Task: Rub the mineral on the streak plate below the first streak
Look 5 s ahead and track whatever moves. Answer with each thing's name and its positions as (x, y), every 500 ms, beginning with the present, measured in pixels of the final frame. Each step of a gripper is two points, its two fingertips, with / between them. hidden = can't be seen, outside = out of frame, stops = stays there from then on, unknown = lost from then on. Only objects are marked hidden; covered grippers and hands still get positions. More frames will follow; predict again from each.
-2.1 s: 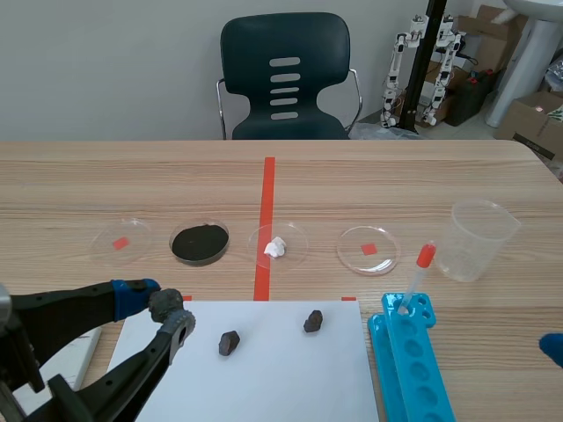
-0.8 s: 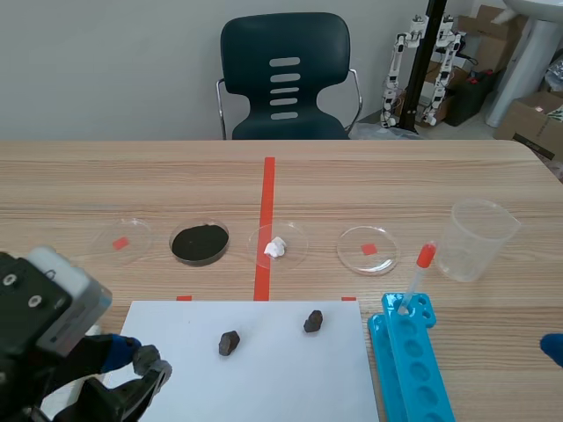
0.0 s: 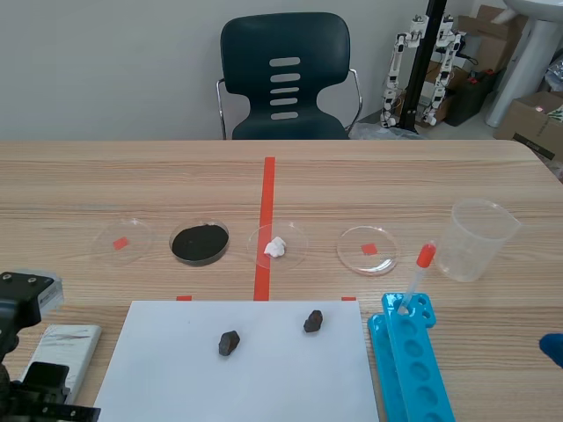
robot's left gripper: (32, 404)/(53, 404) (30, 383)/(50, 382) (29, 392)/(48, 391) (58, 385)/(75, 383) outside/(22, 388) (51, 386)/(69, 384) outside/(10, 390) (48, 380)/(66, 378) (4, 389)/(26, 388) (30, 390)/(49, 389) (59, 373)/(74, 372)

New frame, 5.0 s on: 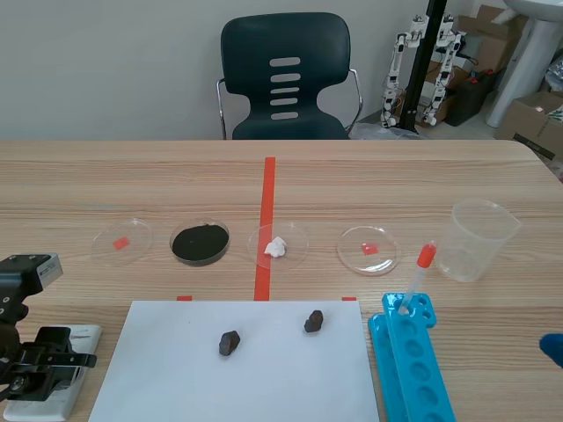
dark gray mineral: hidden hidden hidden hidden hidden (88, 243) (113, 262) (134, 290) (137, 301) (137, 304) (136, 306)
robot's left gripper: (59, 373)/(74, 372) (25, 381)/(43, 380) (24, 386)/(42, 384) (43, 382)/(60, 381) (1, 385)/(20, 384) (51, 279)/(67, 280) (113, 248)/(128, 255) (132, 297)/(146, 308) (131, 301)/(146, 312) stops

